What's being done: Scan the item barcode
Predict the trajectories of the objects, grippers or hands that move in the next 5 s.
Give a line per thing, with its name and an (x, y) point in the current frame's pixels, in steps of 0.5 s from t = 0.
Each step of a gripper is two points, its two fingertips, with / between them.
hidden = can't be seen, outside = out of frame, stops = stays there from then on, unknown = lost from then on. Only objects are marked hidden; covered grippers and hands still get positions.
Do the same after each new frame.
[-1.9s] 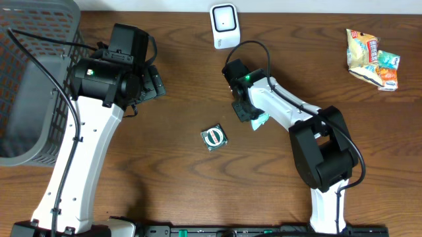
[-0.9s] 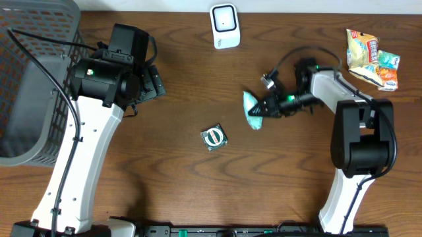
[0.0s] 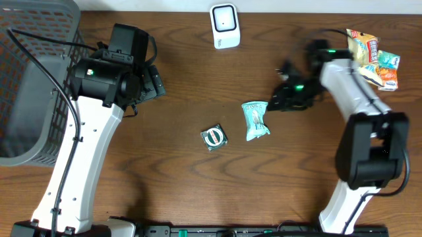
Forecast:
light teal wipes packet: (255, 120) (255, 120) (255, 120) (254, 121) (253, 123) (265, 123) (278, 123) (278, 123) (270, 127) (264, 129) (263, 129)
robot's right gripper: (267, 109)/(278, 109) (238, 115)/(252, 109) (242, 124)/(254, 119) (252, 117)/(253, 117) (249, 109)/(250, 109) (272, 115)/(275, 120) (284, 109)/(290, 114) (287, 124)/(289, 125) (272, 129)/(272, 129) (270, 115)/(271, 115) (261, 126)/(261, 126)

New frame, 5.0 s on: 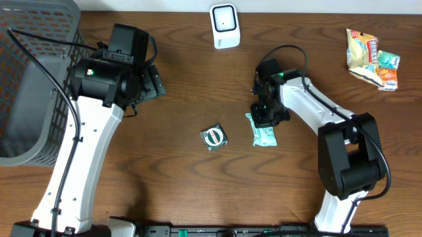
light teal wipes packet: (263, 129) (264, 127) (264, 127) (263, 120) (262, 113) (258, 112) (253, 111) (255, 94) (257, 78) (252, 92) (247, 106)
robot's right gripper: (261, 126)/(261, 126) (267, 115)/(270, 115) (260, 151)/(264, 150) (278, 124)/(284, 124) (267, 99)/(288, 103) (257, 111)/(279, 119) (264, 113)/(264, 113) (269, 80)/(269, 80) (271, 74)/(271, 74) (267, 95)/(269, 95) (254, 111)/(265, 115)

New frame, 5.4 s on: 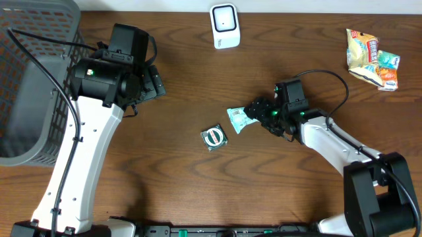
light teal wipes packet: (243, 117) (241, 112) (237, 97) hidden hidden (272, 84) (255, 117) hidden (258, 126) (256, 125) (243, 71)
robot's right gripper: (245, 110)/(261, 122) (239, 111)/(247, 117) (239, 106)/(239, 106) (235, 80)/(235, 80) (248, 90)/(248, 90) (280, 96)/(280, 96) (259, 125)/(265, 120) (235, 127)/(253, 113) (254, 127)/(269, 116) (256, 132)/(260, 129) (240, 69)/(242, 68)

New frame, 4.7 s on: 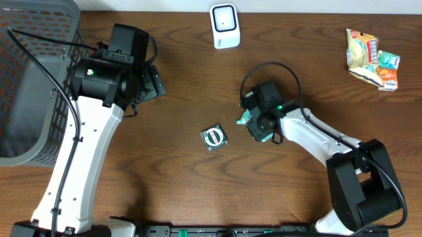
light teal wipes packet: (256, 125) (236, 44) (221, 9) (242, 13) (305, 38) (379, 68) (391, 77) stops
robot's right gripper: (255, 126)/(257, 125) (236, 48)/(238, 48) (218, 8)/(219, 8) (230, 13)/(231, 12) (324, 37)/(326, 37) (390, 61)/(391, 61) (378, 63)/(400, 71) (331, 33)/(357, 44) (232, 104)/(255, 101) (199, 148)/(225, 135) (213, 149)/(234, 139)

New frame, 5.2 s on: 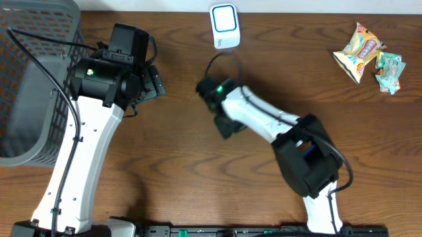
small dark green box with round white label: hidden (237, 110) (237, 110) (235, 115) (235, 114) (235, 99) (234, 97) (230, 87) (225, 45) hidden hidden
robot's right gripper: (230, 133)/(248, 123) (217, 103)/(245, 100) (224, 106)/(250, 115) (231, 109)/(248, 116) (226, 110)/(238, 121) (232, 87)/(235, 103) (232, 84)/(234, 101) (223, 88)/(231, 99) (221, 49)/(231, 58) (224, 5)/(238, 10) (218, 6)/(234, 9)

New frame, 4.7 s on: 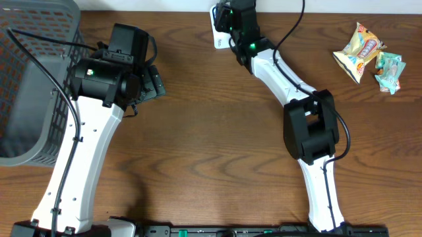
small dark green box with round white label: hidden hidden (270, 39) hidden hidden hidden hidden hidden hidden (370, 78) (369, 76)
robot's right gripper: (219, 6)/(234, 11) (231, 14)/(247, 16) (346, 13)/(366, 24) (286, 11)/(313, 21) (254, 28)/(280, 36) (259, 36)/(279, 44) (267, 39)/(282, 45) (276, 50)/(290, 54) (342, 23)/(358, 31) (387, 49)/(409, 64) (364, 56)/(391, 76)

